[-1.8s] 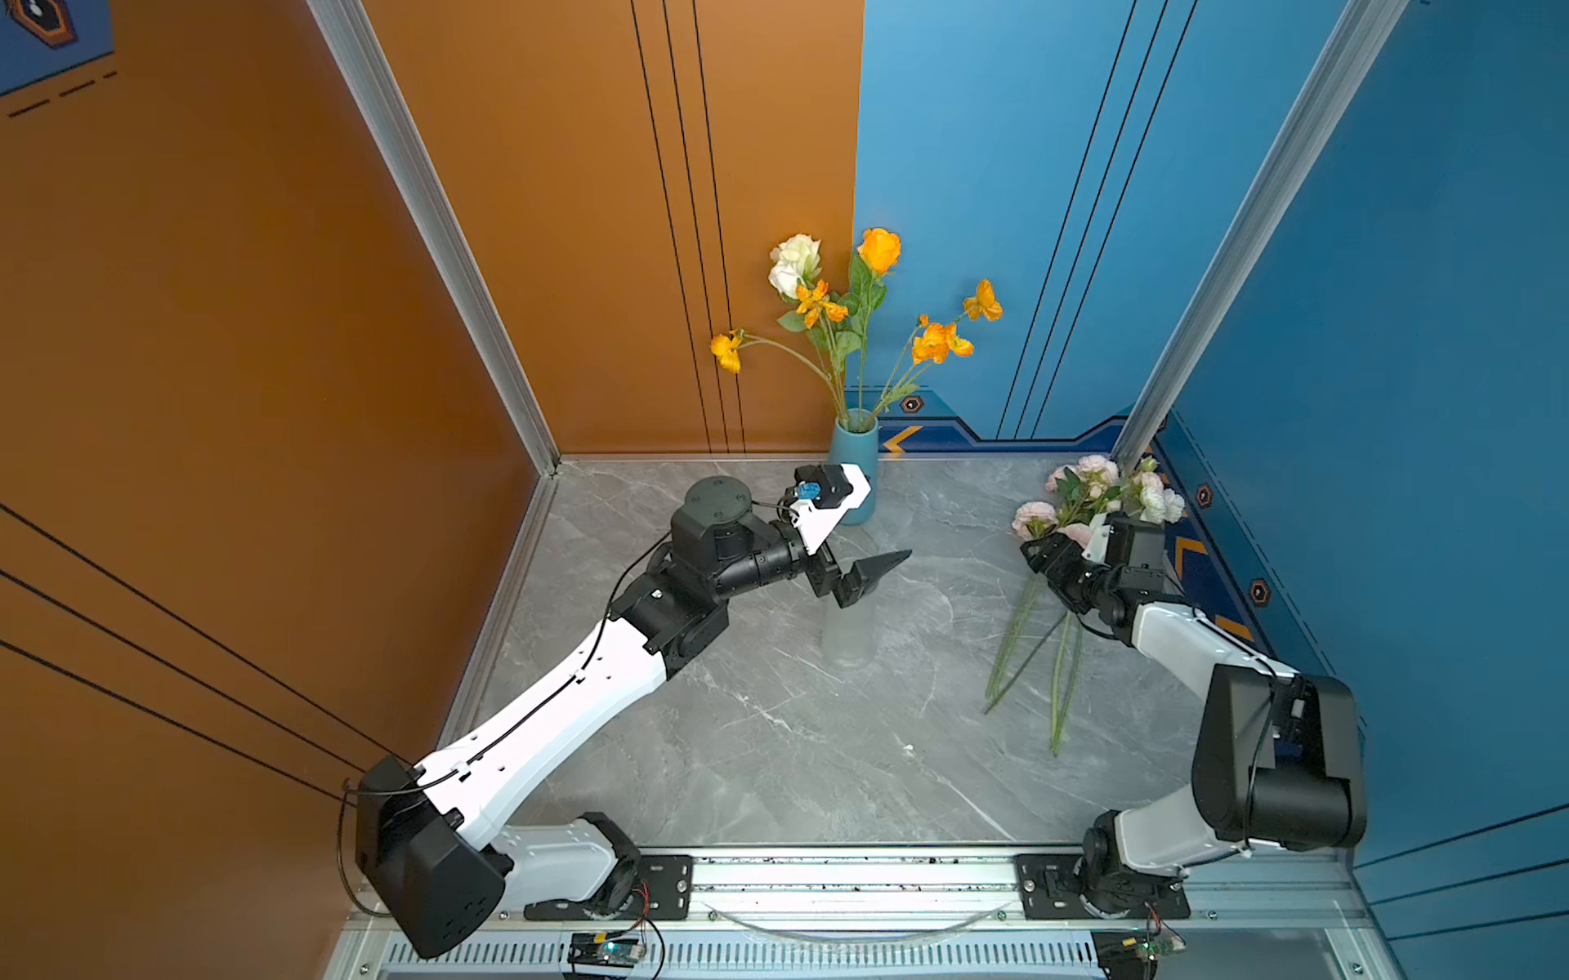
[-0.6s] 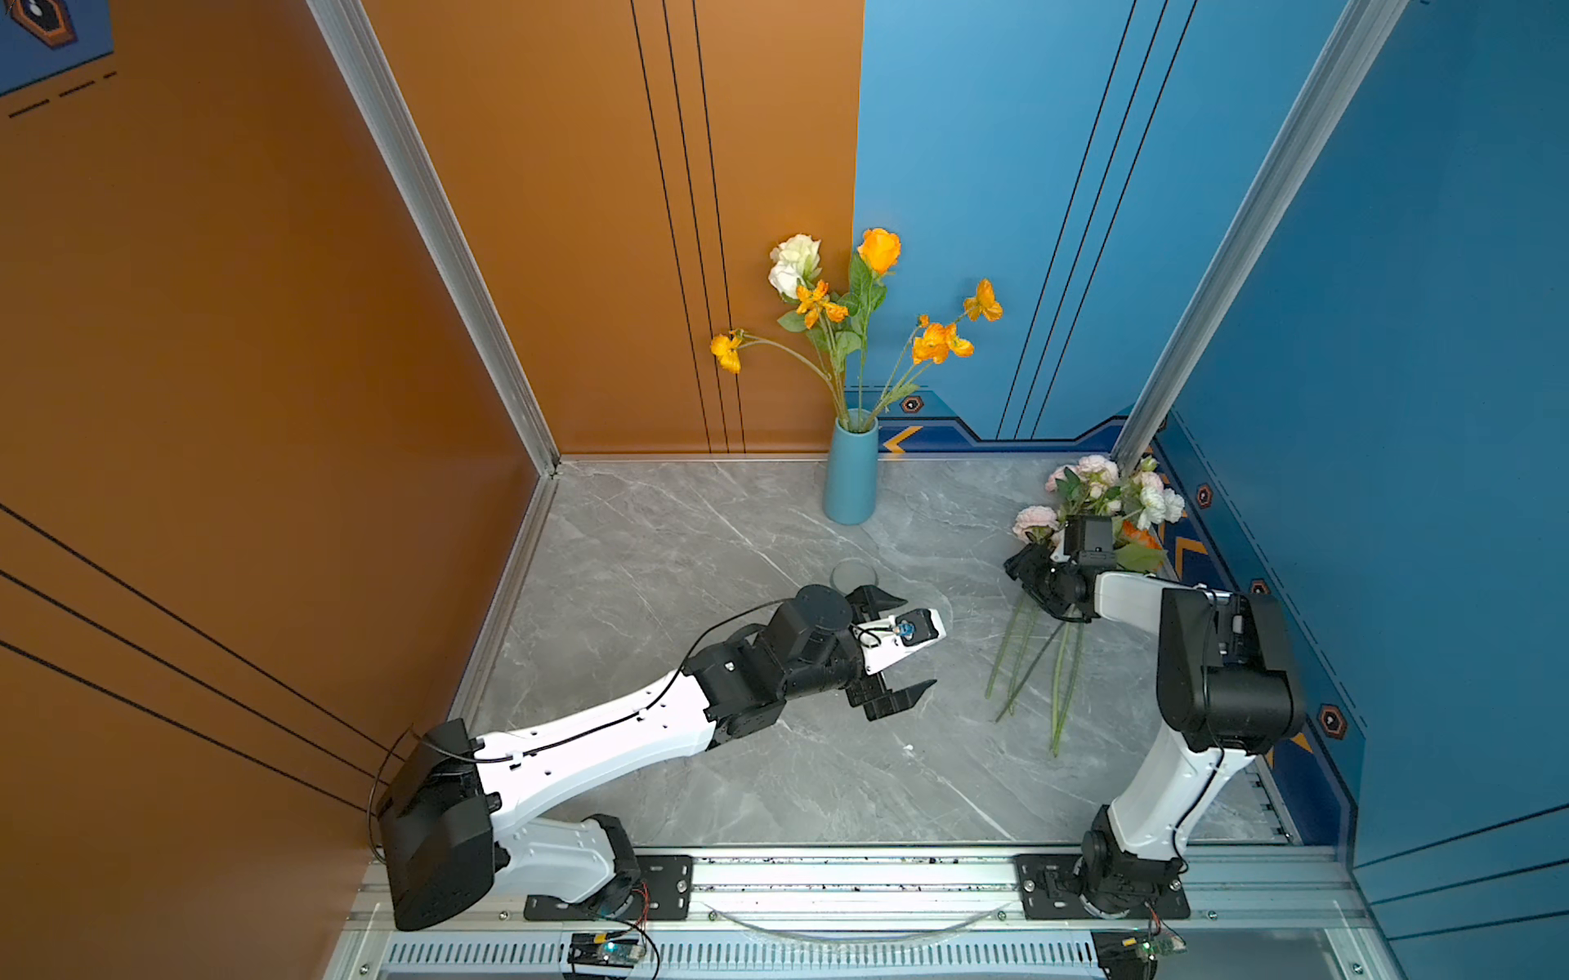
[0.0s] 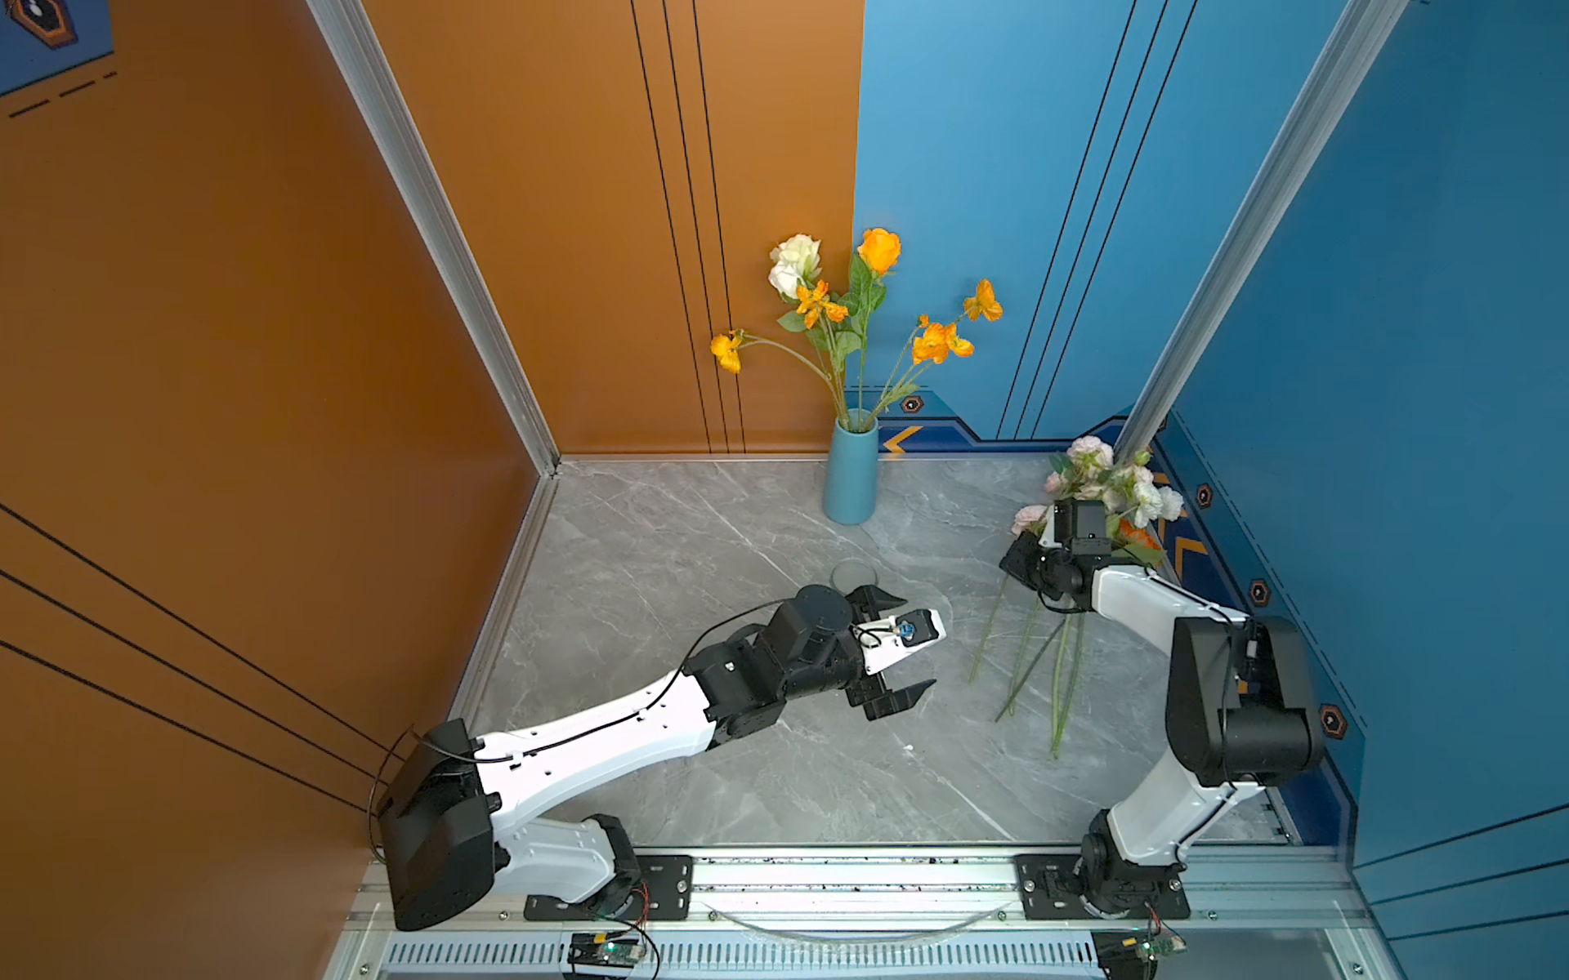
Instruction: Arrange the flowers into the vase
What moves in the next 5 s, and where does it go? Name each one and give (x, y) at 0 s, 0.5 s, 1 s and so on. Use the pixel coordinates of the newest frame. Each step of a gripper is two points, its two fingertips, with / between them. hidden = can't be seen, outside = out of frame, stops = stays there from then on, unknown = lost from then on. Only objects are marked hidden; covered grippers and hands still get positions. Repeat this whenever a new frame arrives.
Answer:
pink peony stem with leaves: (1071, 512) (1106, 392) (1047, 350) (988, 307) (929, 265) (870, 320) (815, 367) (761, 413) (733, 439) stops
robot's left gripper: (905, 605)/(932, 680) (896, 592)/(923, 669) (822, 519)/(847, 589) (801, 526)/(821, 584) (794, 524)/(813, 576) (795, 526)/(814, 576) (796, 526)/(814, 576) (796, 527)/(815, 577) (800, 532)/(817, 585) (859, 589)/(869, 649) (908, 634)/(918, 709)
robot's right gripper: (1008, 558)/(1009, 560) (1015, 495)/(1017, 496) (953, 413)/(956, 412) (861, 411)/(864, 409) (846, 456)/(849, 455) (823, 513)/(825, 512) (808, 530)/(822, 521) (807, 539)/(839, 518) (898, 496)/(958, 483) (1067, 513)/(1114, 547) (1027, 587)/(1049, 606)

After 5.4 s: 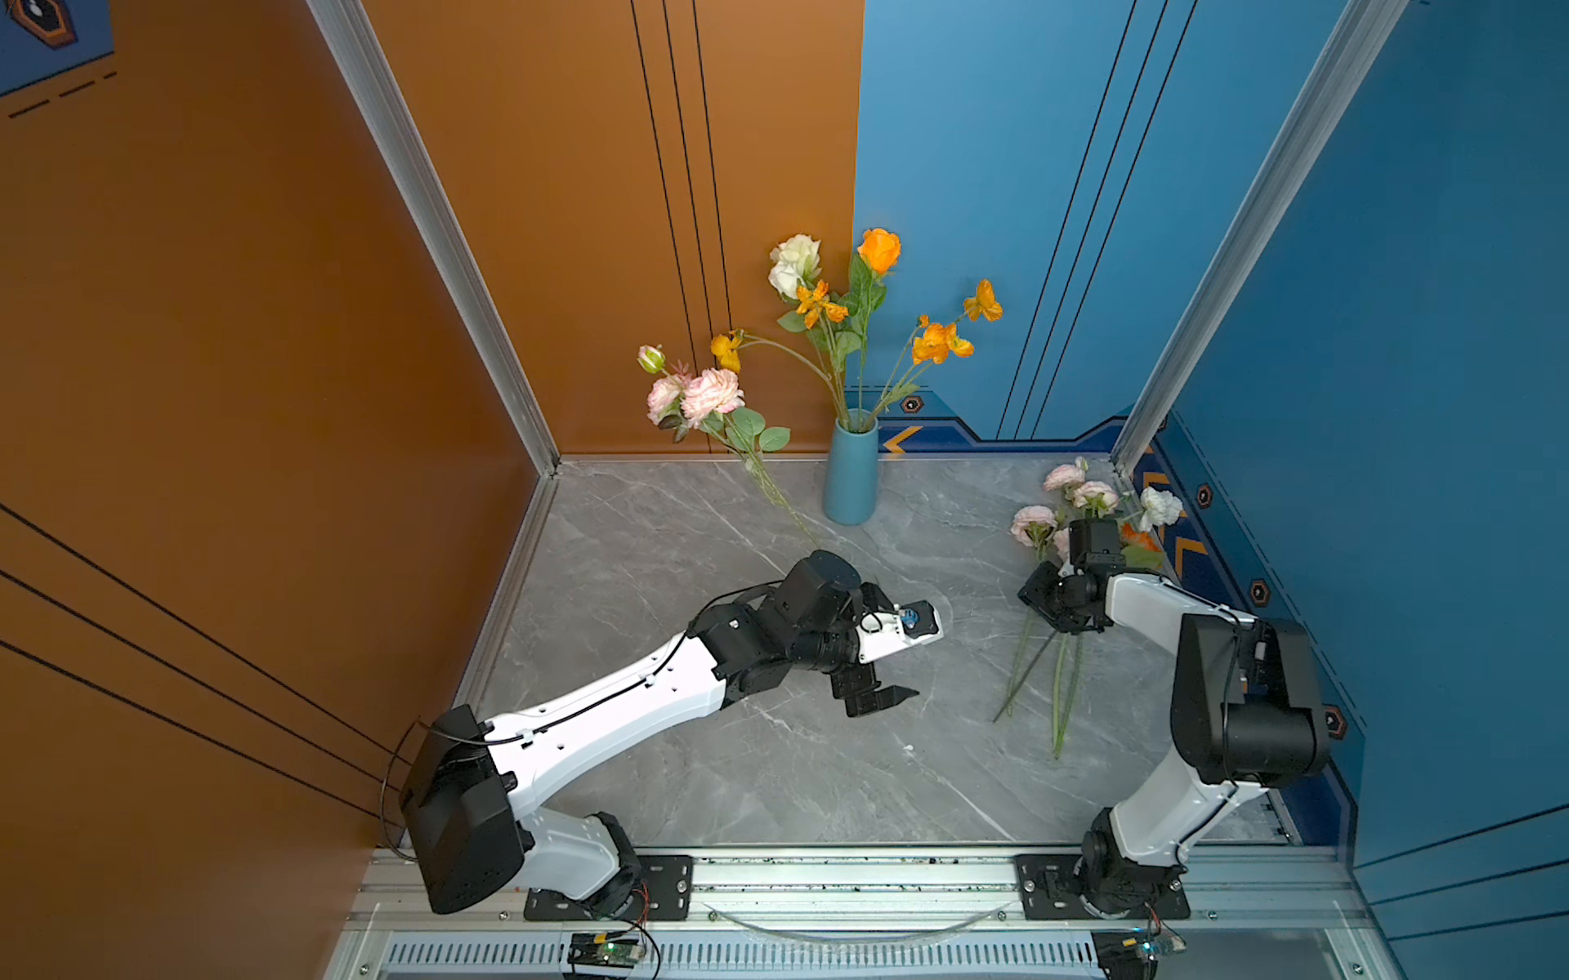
pink two-bloom flower stem: (1049, 568) (1044, 563) (1025, 458) (1003, 372) (925, 341) (893, 383) (875, 429) (866, 470) (858, 504) stops
robot's left gripper: (899, 618)/(914, 693) (899, 616)/(914, 691) (897, 615)/(912, 690) (850, 573)/(866, 651) stops
robot's right gripper: (1021, 592)/(1041, 609) (1019, 589)/(1021, 590) (1004, 511)/(1006, 512) (978, 458)/(980, 458) (889, 438)/(892, 437) (873, 468)/(876, 467) (859, 511)/(861, 510) (856, 530)/(858, 529) (852, 543)/(866, 539) (848, 571)/(894, 557) (905, 580)/(949, 576)

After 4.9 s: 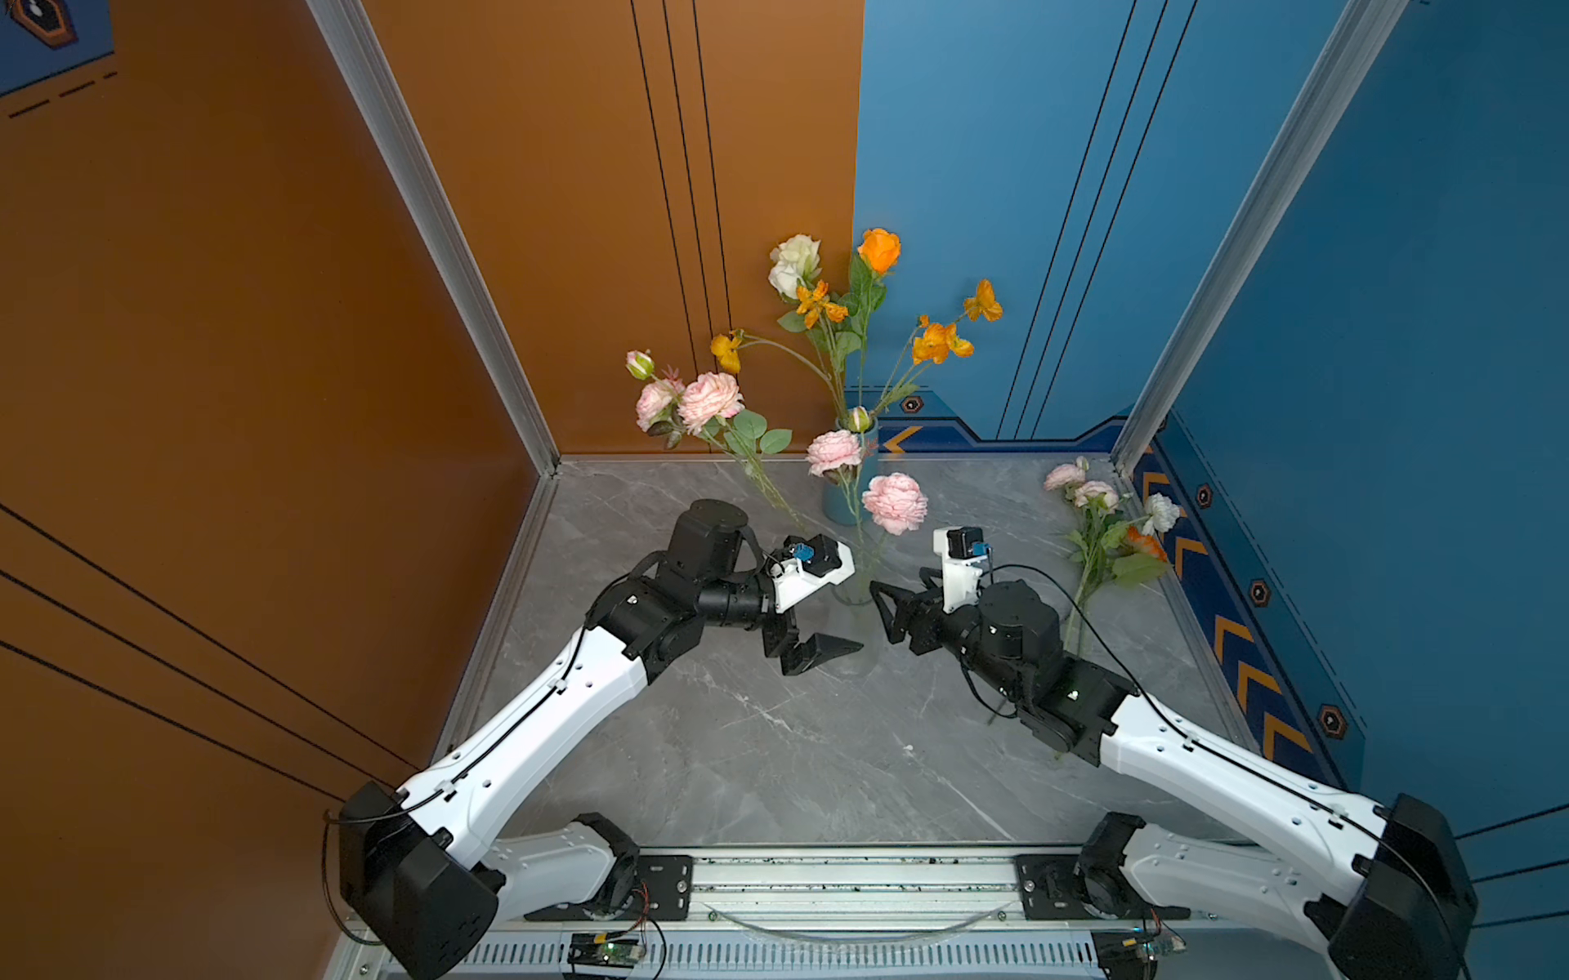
white flower stem: (1111, 561) (1111, 561) (1111, 561) (1110, 561) (1109, 561) (1104, 562) (1089, 531) (1100, 444) (1105, 320) (1054, 266) (1005, 289)
robot's left gripper: (844, 574)/(860, 646) (894, 604)/(909, 682) (916, 643)/(926, 723) (914, 641)/(924, 720) (914, 642)/(924, 721) (915, 645)/(923, 724) (913, 644)/(922, 723) (896, 612)/(909, 695) (837, 557)/(857, 636) (826, 549)/(848, 626) (826, 549)/(848, 626)
robot's right gripper: (873, 585)/(920, 573) (1059, 581)/(1095, 609) (1058, 595)/(1077, 614) (1063, 590)/(1081, 605) (1065, 597)/(1076, 606) (1065, 601)/(1066, 603) (1038, 560)/(1040, 561) (1034, 522)/(1036, 523) (1007, 444)/(1010, 444) (926, 418)/(929, 417) (889, 426)/(891, 424)

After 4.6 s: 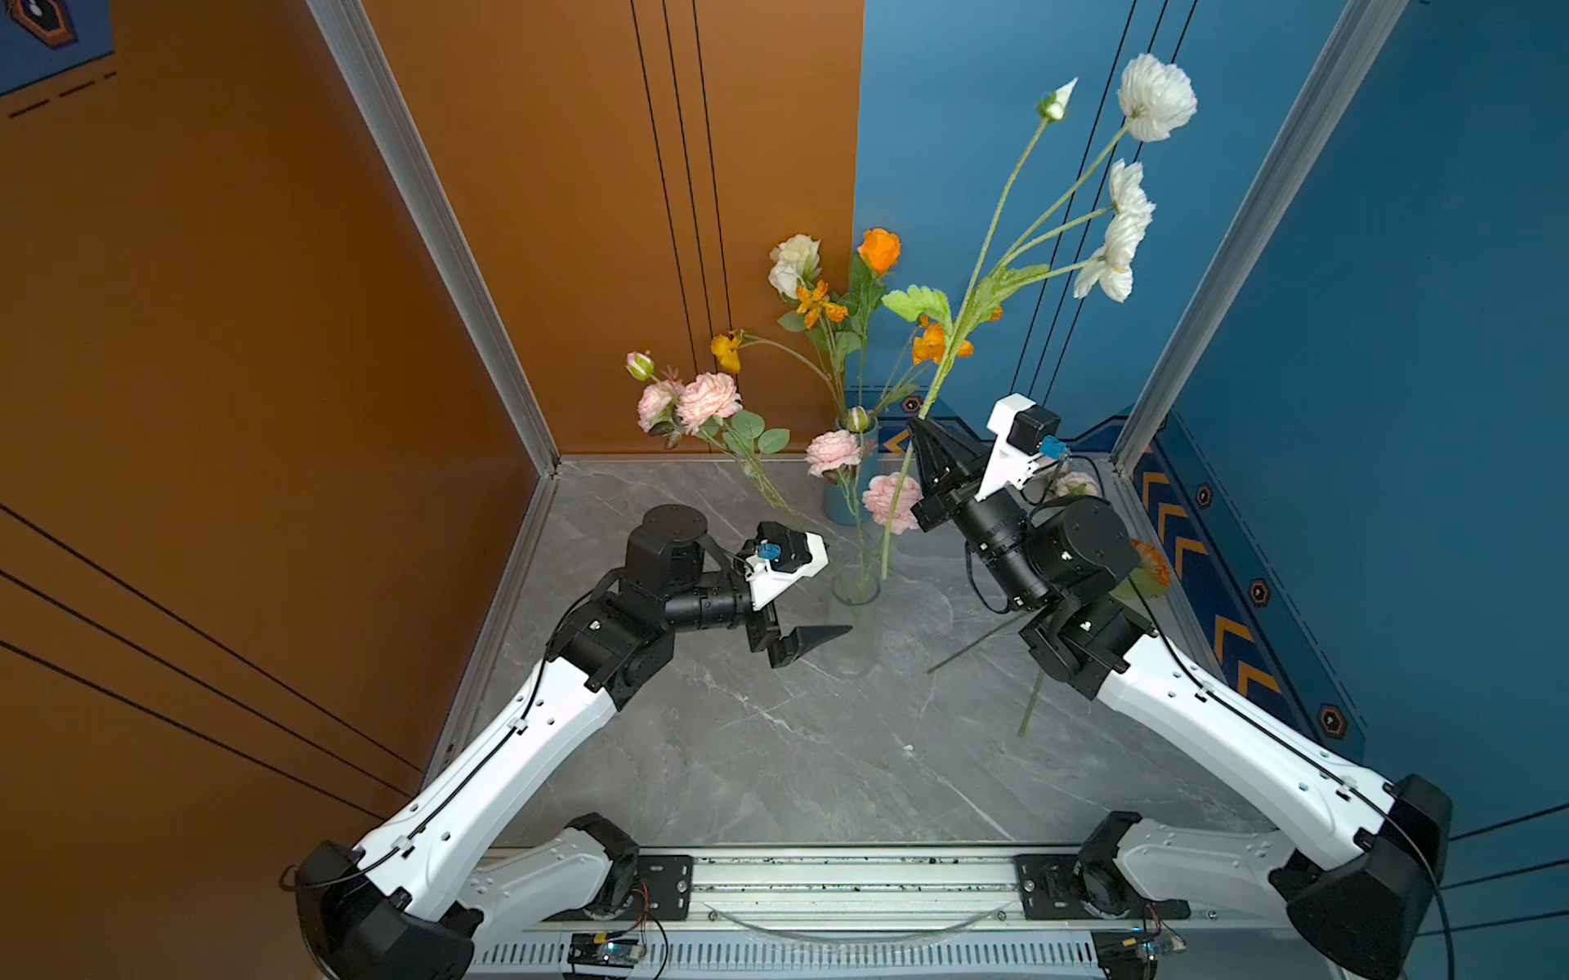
white flower stem: (1044, 255) (995, 298) (946, 341) (906, 381) (870, 419) (866, 434) (831, 439) (789, 441) stops
robot's left gripper: (826, 549)/(848, 626) (826, 549)/(848, 626) (826, 549)/(848, 626) (815, 541)/(839, 615) (805, 535)/(831, 608) (806, 535)/(832, 609) (809, 538)/(834, 610) (810, 539)/(835, 612) (825, 548)/(846, 624) (901, 616)/(912, 699) (923, 655)/(925, 740)
robot's right gripper: (913, 420)/(915, 419) (882, 430)/(885, 429) (864, 470)/(867, 469) (846, 516)/(848, 515) (833, 543)/(835, 541) (835, 560)/(838, 559) (840, 566)/(854, 558) (829, 585)/(880, 552) (918, 555)/(983, 537) (1069, 554)/(1111, 587) (1080, 575)/(1105, 614)

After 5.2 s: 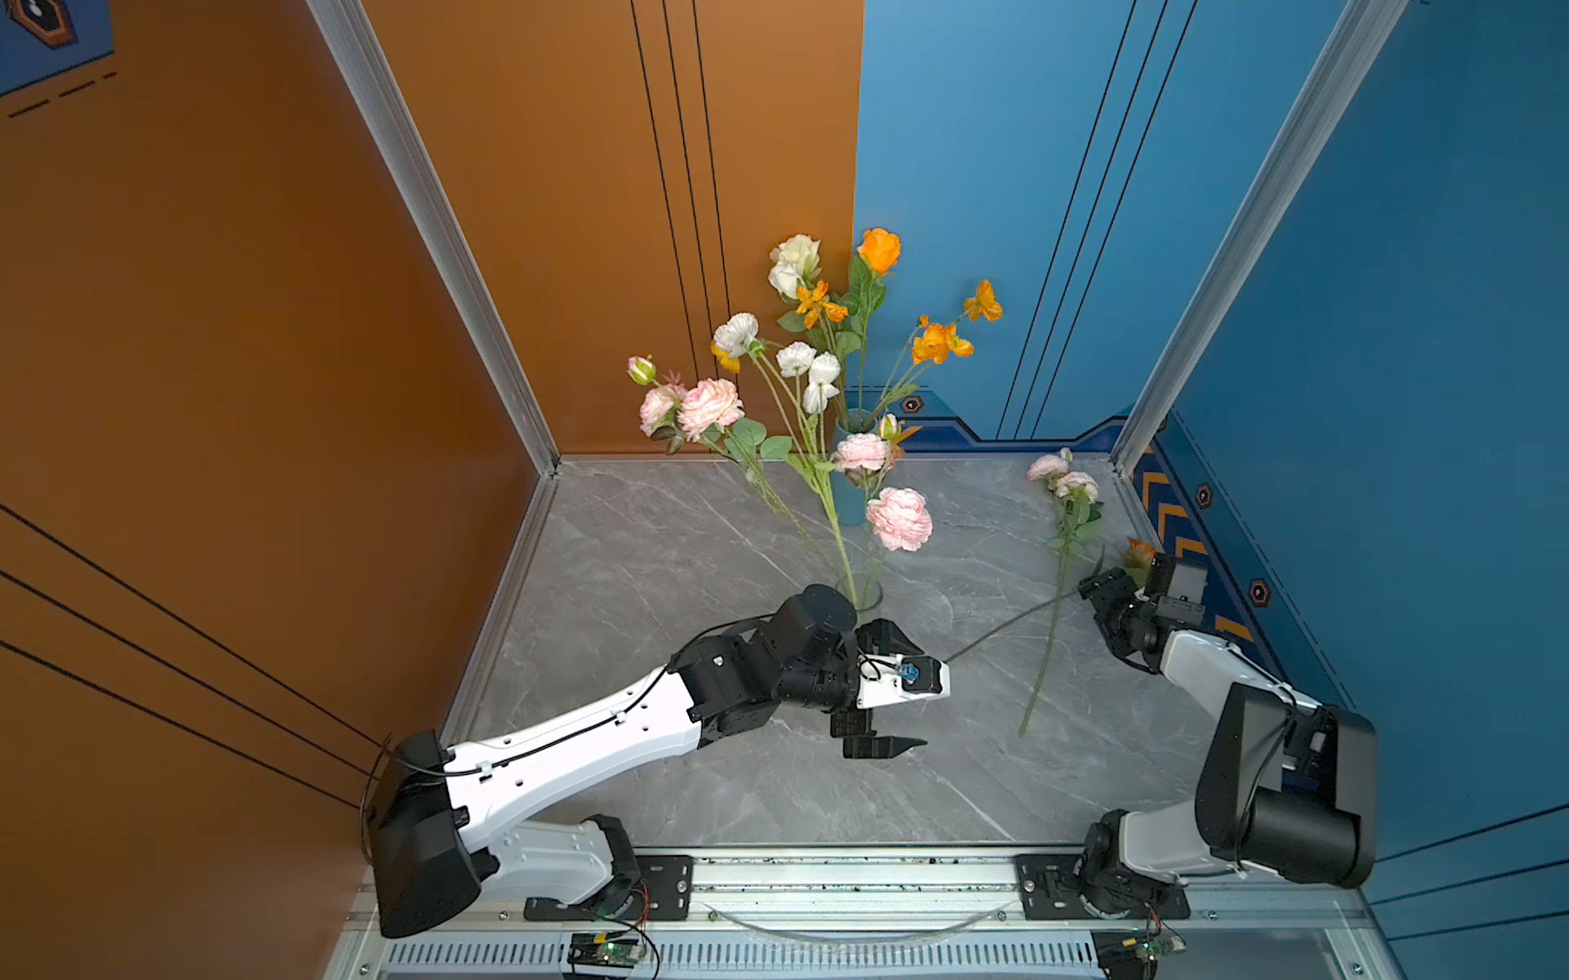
orange sunflower: (1101, 583) (1101, 583) (1101, 583) (1098, 583) (1108, 556) (1121, 454) (1106, 388) (1044, 378) (997, 379) (963, 393) (969, 383)
robot's left gripper: (921, 657)/(923, 741) (915, 651)/(919, 735) (914, 652)/(918, 735) (914, 653)/(918, 736) (913, 656)/(915, 739) (848, 574)/(860, 656) (800, 545)/(818, 616) stops
robot's right gripper: (1084, 581)/(1104, 620) (1085, 587)/(1097, 618) (1074, 578)/(1082, 599) (1074, 585)/(1076, 591) (1078, 568)/(1079, 570) (1079, 476)/(1081, 477) (1070, 418)/(1072, 419) (978, 419)/(980, 419) (972, 417)/(975, 416) (929, 443)/(933, 442) (939, 421)/(942, 420)

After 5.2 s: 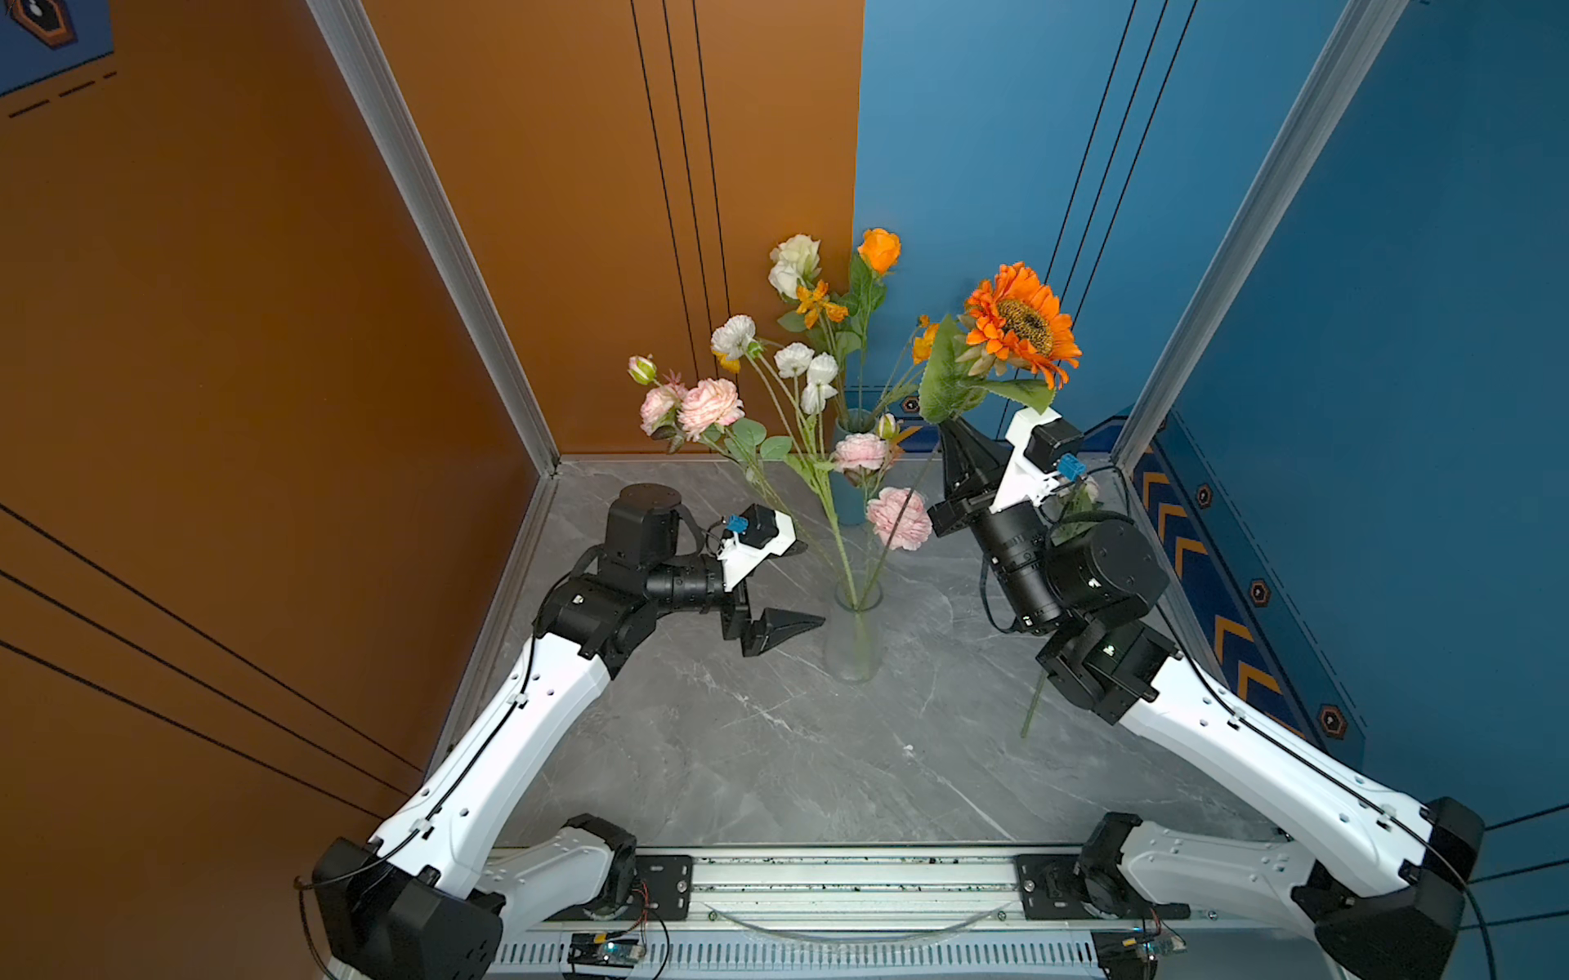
orange sunflower: (985, 367) (978, 360) (931, 411) (896, 467) (873, 490) (857, 495) (867, 492) (887, 479) stops
robot's left gripper: (806, 550)/(823, 621) (806, 550)/(823, 621) (807, 551)/(823, 621) (811, 554)/(826, 623) (813, 556)/(828, 625) (813, 556)/(828, 625) (813, 556)/(828, 625) (813, 555)/(828, 625) (841, 574)/(852, 650) (898, 616)/(912, 698) (900, 612)/(914, 695)
robot's right gripper: (944, 417)/(947, 416) (937, 406)/(940, 405) (924, 419)/(927, 418) (873, 509)/(875, 507) (851, 530)/(854, 528) (845, 538)/(860, 529) (828, 553)/(881, 522) (857, 573)/(917, 530) (1005, 548)/(1062, 557) (1059, 558)/(1086, 576) (1055, 550)/(1077, 560)

